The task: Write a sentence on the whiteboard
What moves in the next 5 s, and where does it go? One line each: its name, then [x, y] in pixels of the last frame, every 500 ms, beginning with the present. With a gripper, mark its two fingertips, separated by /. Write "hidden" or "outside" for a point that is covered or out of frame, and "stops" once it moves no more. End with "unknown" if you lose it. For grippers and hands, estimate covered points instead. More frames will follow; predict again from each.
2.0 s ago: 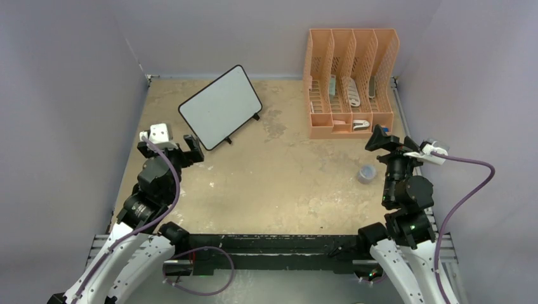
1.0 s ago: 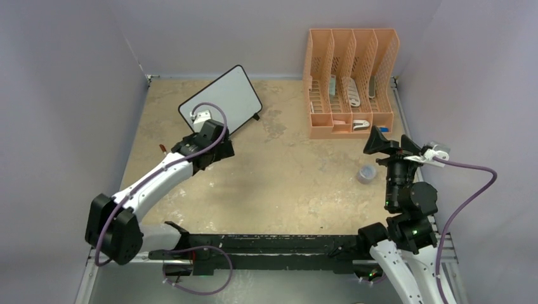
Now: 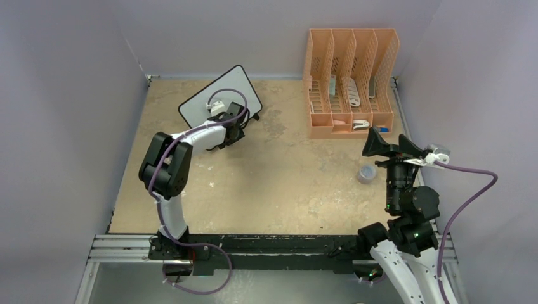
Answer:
black-framed whiteboard: [220, 107] [221, 109] [230, 118] [247, 140] [257, 152] [262, 155] stops
robot's left gripper: [223, 142]/[234, 136] [226, 140]/[229, 139] [230, 152]/[233, 151] [241, 175]/[244, 174] [255, 190]/[258, 189] [257, 193]/[267, 190] [255, 180]/[275, 177] [218, 137]/[244, 137] [180, 119]/[205, 113] [162, 138]/[181, 128] [157, 153]/[169, 146]

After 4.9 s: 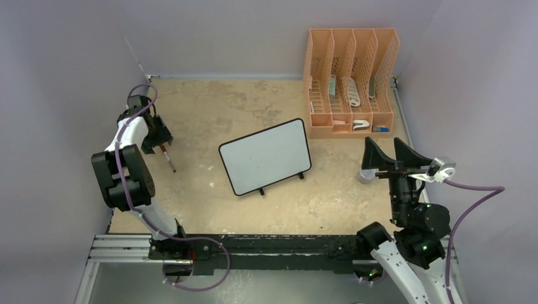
white marker pen: [168, 159] [168, 159] [171, 158] [176, 155] [190, 143] [204, 132] [221, 131] [240, 133] stops
red marker cap: [162, 148] [162, 148] [165, 147] [170, 143] [182, 132] [195, 120] [212, 121] [231, 123] stops
robot's left gripper: [156, 151]/[169, 144] [160, 153]/[168, 149] [163, 151]/[164, 150] [169, 143]/[171, 142] [179, 125]/[180, 124] [189, 115]/[189, 114] [218, 119]/[218, 117] [230, 120]/[231, 119] stops
robot's right gripper: [368, 136]/[395, 136] [368, 136]/[394, 136] [366, 135]/[393, 135] [352, 131]/[379, 129] [315, 128]/[338, 120] [283, 130]/[302, 119] [249, 137]/[270, 125] [235, 138]/[251, 129] [238, 136]/[247, 131] stops

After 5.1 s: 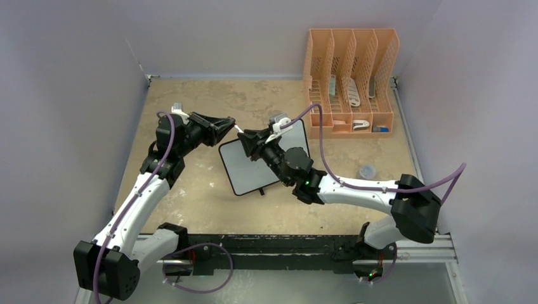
white marker pen: [243, 134] [243, 134] [246, 134] [250, 139] [257, 153] [263, 164] [264, 164] [275, 159] [291, 150] [308, 142] [317, 138]
red marker cap: [234, 124] [234, 124] [236, 126] [240, 131] [246, 148] [252, 163] [252, 163] [253, 165] [257, 169] [260, 173] hidden
robot's left gripper: [233, 122]/[233, 120] [233, 122]/[233, 120] [231, 125]/[233, 119] [223, 122]/[235, 121] [240, 137]/[245, 152] [251, 152]/[248, 166] [256, 160]/[255, 167] [256, 166]/[255, 168] [254, 163]/[254, 166] [257, 169]/[258, 171] [279, 192]/[279, 195]
robot's right gripper: [238, 132]/[243, 130] [239, 133]/[244, 131] [241, 134]/[243, 133] [260, 135]/[262, 134] [275, 154]/[276, 153] [268, 166]/[269, 164] [266, 164]/[267, 162] [267, 166]/[268, 164] [285, 170]/[286, 168] [308, 149]/[309, 147] [325, 139]/[327, 138]

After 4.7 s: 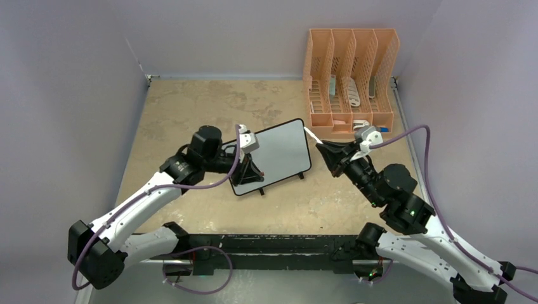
white marker pen: [315, 139] [318, 137] [321, 136] [322, 135] [321, 136] [318, 137] [314, 137] [308, 133] [297, 134] [286, 136] [279, 139]
red marker cap: [261, 175] hidden hidden hidden hidden hidden [278, 212] stops
robot's left gripper: [263, 176]/[264, 178] [281, 196]/[281, 198] [283, 205]/[284, 207] [282, 210]/[283, 212] [281, 209]/[283, 214] [280, 198]/[284, 207] [268, 157]/[285, 174] [227, 120]/[251, 131] [191, 116]/[217, 119] [196, 123]/[212, 123] [206, 126]/[214, 128]
robot's right gripper: [317, 142]/[319, 141] [326, 139]/[328, 139] [326, 139]/[328, 138] [324, 139]/[326, 138] [322, 139]/[324, 138] [320, 140]/[322, 139] [315, 140]/[317, 139] [312, 134]/[313, 133] [298, 135]/[300, 134] [287, 139]/[288, 138] [283, 139]/[285, 138]

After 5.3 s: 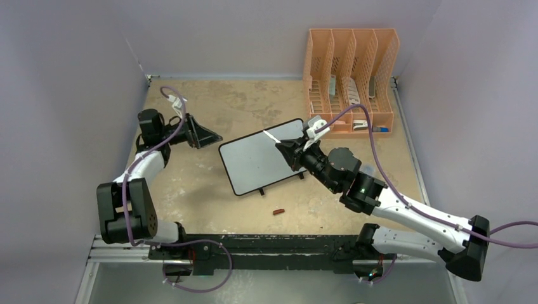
white marker pen: [276, 140] [271, 143] [263, 154] [250, 173] [242, 175] [245, 174] [246, 175] [244, 174] [241, 172] stops
robot's left gripper: [217, 134]/[222, 137] [228, 140]/[229, 144] [230, 144]/[230, 145] [233, 145]/[233, 146] [238, 148]/[239, 148] stops
robot's right gripper: [278, 142]/[279, 141] [274, 145]/[276, 144] [264, 154]/[266, 152] [250, 175]/[251, 173] [242, 176]/[243, 175] [245, 175]/[247, 174] [246, 178]/[248, 177] [242, 176]/[244, 175] [241, 173]/[243, 172] [239, 171]/[241, 170] [240, 169]/[242, 168]

